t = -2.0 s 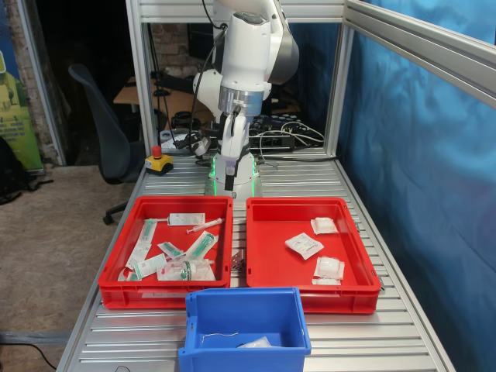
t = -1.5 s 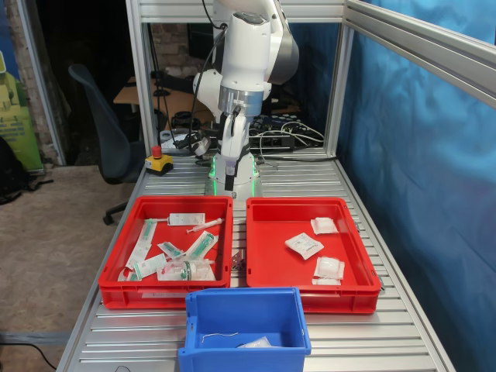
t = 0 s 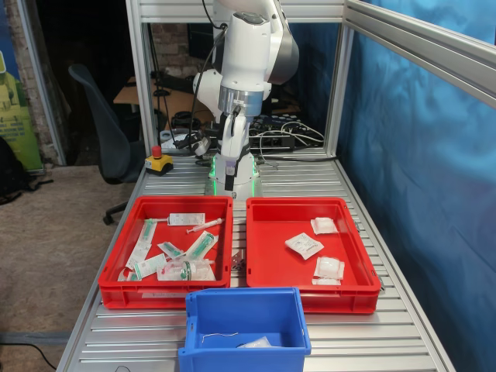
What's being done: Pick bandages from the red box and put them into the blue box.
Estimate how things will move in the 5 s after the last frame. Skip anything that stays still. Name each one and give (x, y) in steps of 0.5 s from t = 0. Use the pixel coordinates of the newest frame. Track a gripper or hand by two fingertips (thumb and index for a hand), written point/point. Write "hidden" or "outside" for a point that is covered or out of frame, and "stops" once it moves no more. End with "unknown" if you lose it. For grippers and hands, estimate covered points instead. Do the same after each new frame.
hand on the left: outside outside outside outside outside (22, 57)/(28, 67) outside outside (5, 53)/(8, 64) stops
hand on the right: outside outside (43, 105)/(49, 112) (41, 91)/(45, 99) (38, 68)/(39, 77) (33, 55)/(32, 66) (23, 60)/(24, 69) (17, 57)/(19, 67) (13, 53)/(16, 63) (15, 53)/(17, 63) (18, 55)/(21, 64)
gripper: (232, 170)/(228, 183) (232, 170)/(228, 183) (232, 170)/(228, 183) (232, 170)/(228, 183) (232, 170)/(228, 183) (237, 170)/(234, 183) (266, 176)/(270, 190) (279, 184)/(287, 201) (283, 199)/(293, 215) (284, 218)/(294, 235) (291, 227)/(303, 245)

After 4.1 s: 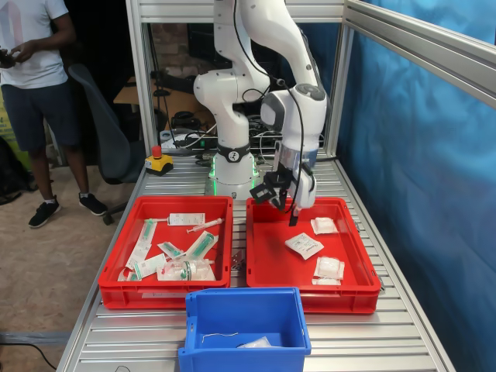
white bandage packet: (304, 246) (304, 246) (304, 246) (304, 246) (302, 246) (300, 246) (299, 246) (297, 245) (295, 243) (291, 232) (281, 215)
hand on the left: (5, 53)/(8, 64) (4, 54)/(8, 65) (4, 56)/(8, 66) (4, 57)/(9, 67) (8, 56)/(12, 68) (12, 56)/(16, 69) (13, 56)/(17, 69) (14, 56)/(19, 69) (16, 56)/(21, 70) (18, 58)/(24, 71) (20, 57)/(25, 71)
hand on the right: (12, 52)/(15, 62) (15, 54)/(18, 63) (19, 56)/(21, 65) (22, 57)/(25, 66) (25, 58)/(27, 67) (27, 59)/(29, 68) (29, 60)/(32, 68) (32, 60)/(34, 69) (31, 59)/(34, 68) (32, 58)/(34, 68) (39, 62)/(41, 73)
gripper: (283, 203)/(293, 219) (284, 220)/(295, 238) (293, 227)/(306, 246) (302, 228)/(316, 246) (300, 234)/(313, 253) (297, 236)/(310, 255) (299, 241)/(306, 252) (301, 245)/(304, 249) (299, 247)/(301, 250) (298, 238)/(300, 240) (291, 220)/(292, 223)

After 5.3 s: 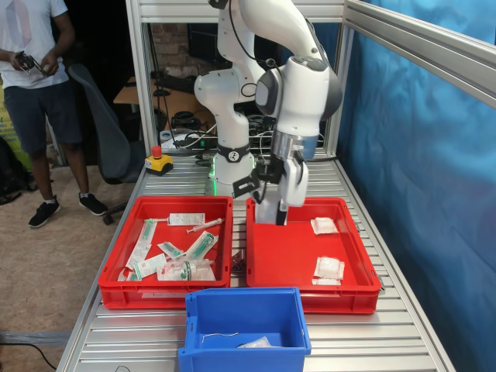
white bandage packet: (270, 208) (252, 213) (234, 218) (228, 238) (222, 258) (230, 263) (226, 296) (215, 339) stops
hand on the left: (20, 57)/(25, 70) (22, 59)/(27, 72) (24, 60)/(29, 74) (25, 60)/(30, 73) (27, 59)/(31, 72) (28, 61)/(32, 74) (29, 61)/(33, 75) (28, 60)/(32, 74) (22, 60)/(28, 74) (14, 64)/(19, 76) (8, 67)/(13, 79)
hand on the right: (42, 64)/(44, 74) (38, 62)/(40, 72) (34, 60)/(36, 70) (41, 64)/(43, 73) (47, 67)/(50, 77) (41, 63)/(44, 72) (38, 60)/(42, 70) (40, 61)/(43, 71) (41, 65)/(43, 75) (28, 66)/(31, 75) (21, 69)/(25, 79)
gripper: (279, 216)/(280, 218) (259, 207)/(259, 208) (243, 230)/(243, 232) (229, 268)/(228, 271) (229, 276)/(228, 278) (240, 277)/(240, 280) (244, 277)/(243, 281) (244, 273)/(242, 285) (252, 271)/(251, 286) (287, 247)/(293, 257) (297, 216)/(310, 224)

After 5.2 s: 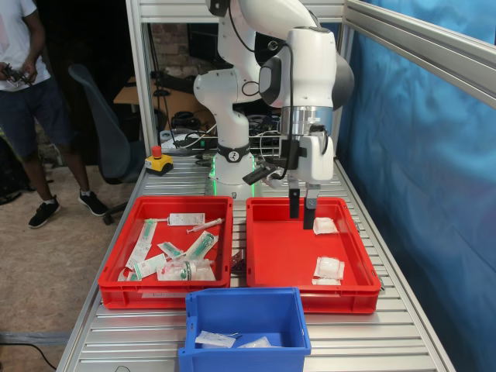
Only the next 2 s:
hand on the left: (7, 68)/(12, 80) (14, 67)/(19, 79) (28, 68)/(34, 80) (30, 68)/(36, 81) outside
hand on the right: (22, 71)/(26, 81) (27, 66)/(30, 77) (38, 67)/(41, 77) (52, 69)/(54, 80) (157, 97)/(163, 102)
gripper: (295, 212)/(308, 221) (262, 185)/(267, 200) (240, 178)/(240, 195) stops

